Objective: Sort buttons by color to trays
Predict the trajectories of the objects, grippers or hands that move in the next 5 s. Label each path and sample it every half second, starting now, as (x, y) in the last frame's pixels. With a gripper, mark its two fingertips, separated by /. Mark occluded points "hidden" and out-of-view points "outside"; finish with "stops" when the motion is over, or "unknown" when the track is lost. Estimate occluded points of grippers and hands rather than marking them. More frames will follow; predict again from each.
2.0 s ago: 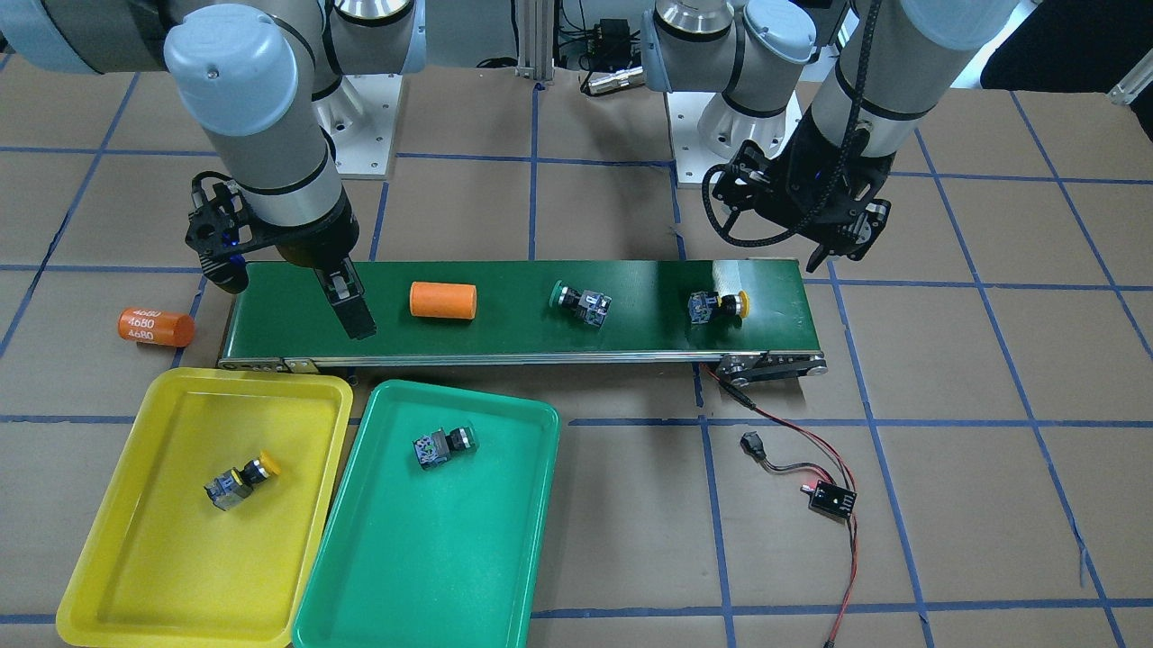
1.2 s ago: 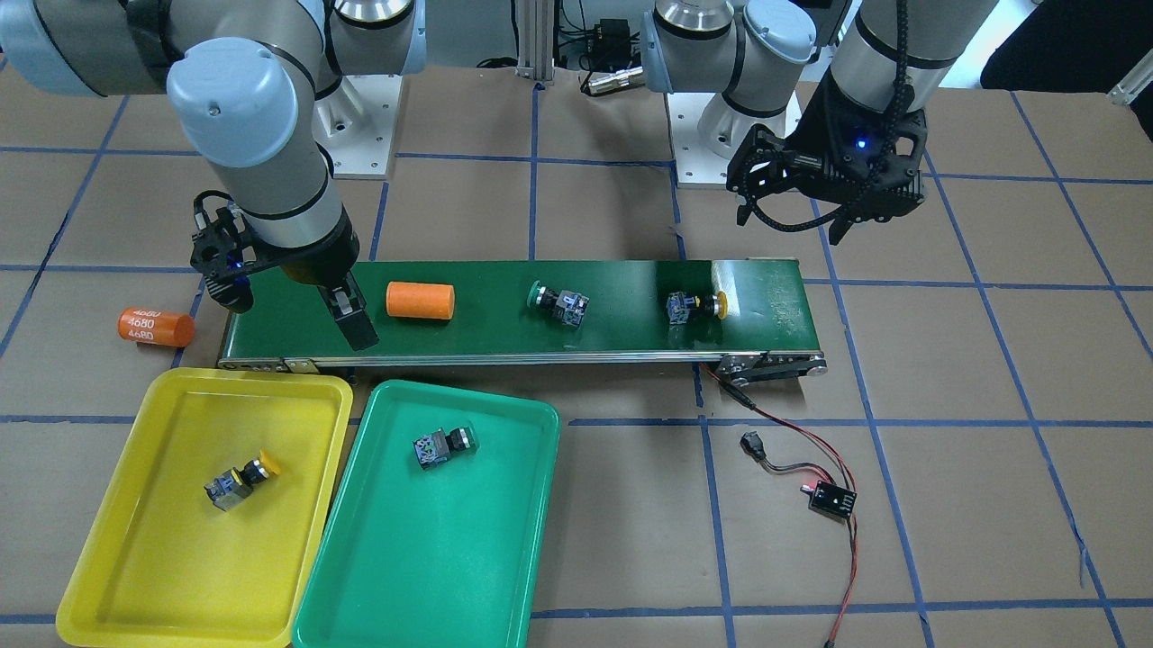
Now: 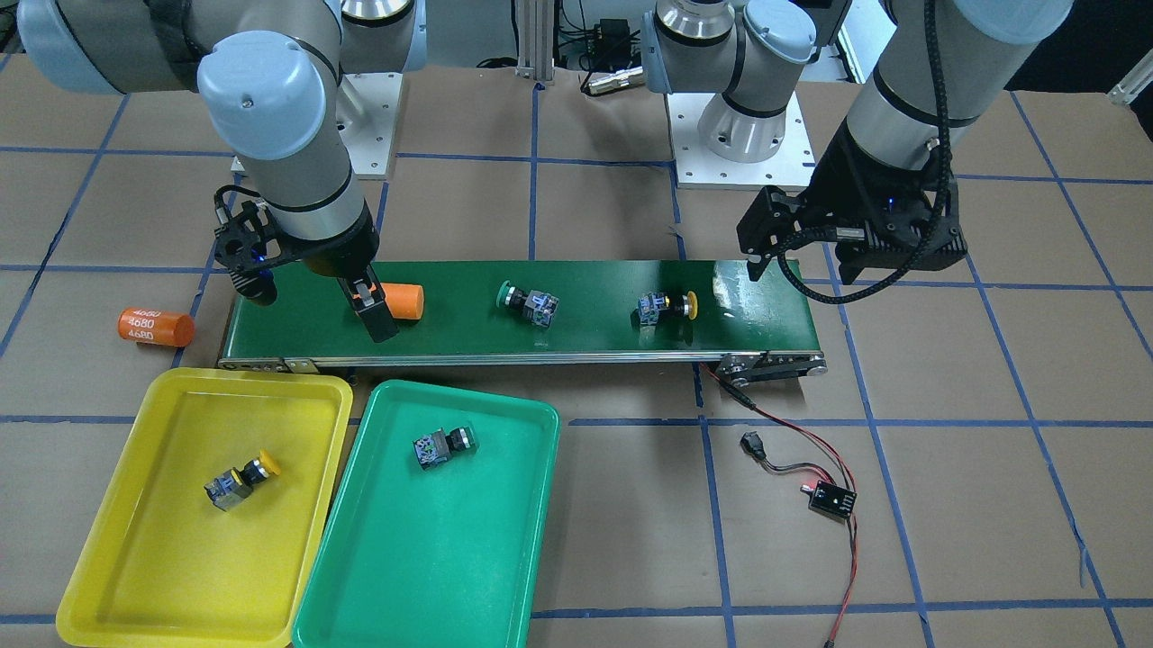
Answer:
orange cylinder: (389, 301) (375, 301) (360, 301) (346, 301) (332, 301) (317, 301) (302, 301) (287, 301) (272, 300) (261, 299) hidden
green-capped push button: (528, 302) (515, 302) (503, 302) (489, 302) (475, 302) (461, 303) (446, 304) (431, 305) (417, 308) (391, 323) (337, 360)
yellow-capped push button: (665, 308) (652, 308) (640, 308) (627, 308) (614, 308) (600, 308) (586, 308) (571, 309) (557, 310) (543, 310) (529, 310)
robot's left gripper: (838, 276)/(754, 272) (841, 269)/(756, 265) (840, 277)/(755, 272) (842, 293)/(757, 290) (841, 301)/(756, 299) (833, 307)/(748, 303) (800, 295)/(718, 287) (794, 297)/(710, 288) (838, 259)/(752, 254) (835, 234)/(752, 230) (834, 231)/(751, 227)
robot's right gripper: (384, 332)/(357, 275) (386, 307)/(358, 250) (411, 295)/(387, 241) (422, 302)/(403, 248) (430, 310)/(410, 257) (432, 317)/(413, 264) (434, 321)/(415, 267) (435, 321)/(416, 268) (433, 314)/(421, 283) (419, 322)/(412, 302) (356, 356)/(347, 336)

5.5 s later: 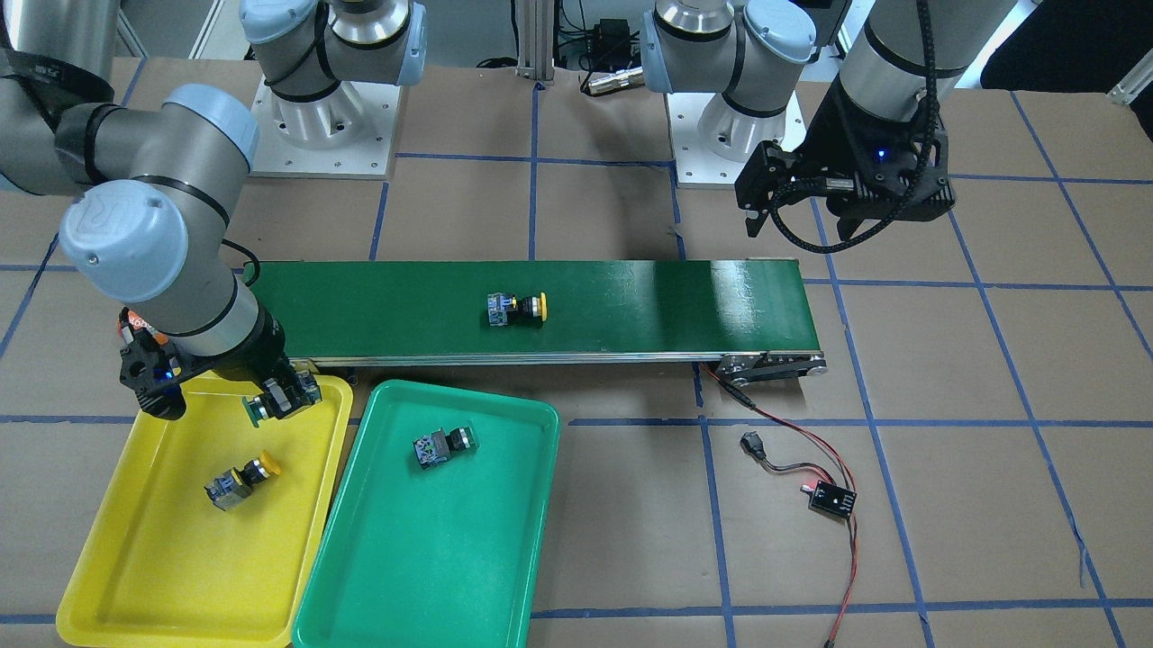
green-capped push button: (283, 396) (355, 404) (409, 411) stops
yellow-capped push button: (515, 310) (502, 310) (487, 310) (472, 310) (459, 310) (445, 310) (432, 310) (419, 311) (388, 327) (352, 348) (315, 412)
robot's right gripper: (306, 400)/(295, 380) (345, 402)/(333, 384) (432, 416)/(409, 398) (444, 428)/(393, 393) (437, 381)/(394, 338) (429, 337)/(402, 285) (428, 324)/(404, 272) (418, 331)/(395, 280) (399, 325)/(391, 306) (344, 367)/(335, 347) (300, 440)/(288, 419)

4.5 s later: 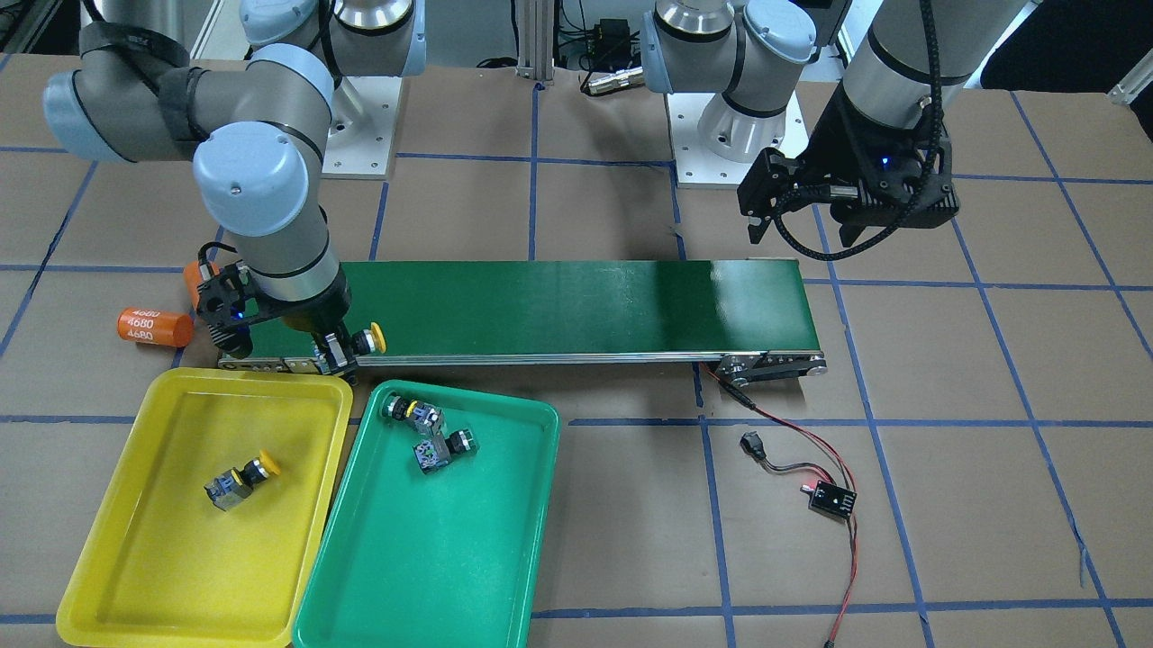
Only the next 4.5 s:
yellow-capped push button: (353, 346) (317, 409) (280, 473) (266, 494) stops
robot's right gripper: (346, 365)/(337, 345) (301, 437)/(290, 416) (274, 487)/(260, 467) (275, 500)/(243, 453) (299, 436)/(250, 388) (347, 305)/(280, 274) (342, 201)/(265, 180) (335, 178)/(250, 177) (329, 188)/(242, 187) (330, 190)/(244, 189)

